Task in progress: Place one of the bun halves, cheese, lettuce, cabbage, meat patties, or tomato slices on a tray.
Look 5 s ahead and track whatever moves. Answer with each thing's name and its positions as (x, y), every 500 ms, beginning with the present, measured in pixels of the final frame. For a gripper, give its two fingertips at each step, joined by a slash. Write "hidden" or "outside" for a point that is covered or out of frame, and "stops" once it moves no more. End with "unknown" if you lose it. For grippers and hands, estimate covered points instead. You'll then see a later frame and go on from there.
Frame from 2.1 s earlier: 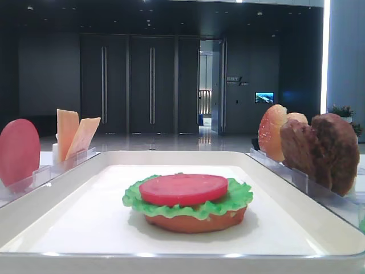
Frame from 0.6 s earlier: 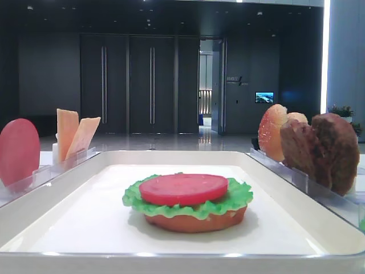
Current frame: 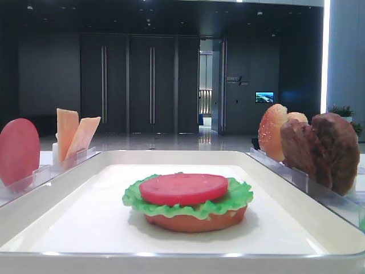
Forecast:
robot's right gripper: outside outside outside (314, 34)/outside (303, 62)/(356, 64) (262, 64)/(308, 72) (255, 89)/(301, 95) (258, 90)/(303, 94) (255, 101)/(300, 105) (257, 133)/(301, 134) (263, 148)/(306, 146)

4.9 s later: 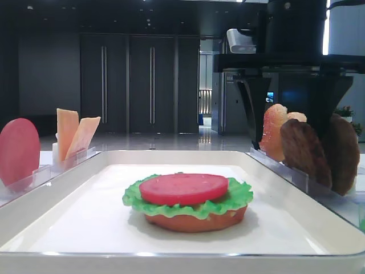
brown meat patty: (306, 155) (306, 155) (310, 155) (309, 138) (304, 97) (255, 78) (183, 80) (167, 103) (165, 118) (172, 128) (175, 137)
robot's right gripper: (262, 147)/(306, 146) (274, 148)/(306, 146) (305, 146)/(315, 144) (303, 133)/(313, 131) (295, 77)/(306, 78) (241, 61)/(253, 65) (179, 64)/(190, 71) (155, 84)/(166, 93) (173, 91)/(183, 99) (160, 106)/(169, 116) (180, 119)/(189, 127)

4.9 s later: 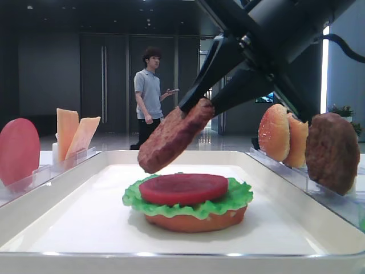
brown meat patty: (176, 135) (173, 140) (171, 158) (171, 158) (177, 167) (183, 179) stops
robot's right gripper: (178, 118)/(186, 127) (175, 123)/(184, 132) (174, 140)/(183, 149) (173, 139)/(183, 150) (164, 130)/(196, 162) (185, 139)/(220, 167) (222, 103)/(258, 123) (288, 72)/(324, 80) outside outside outside

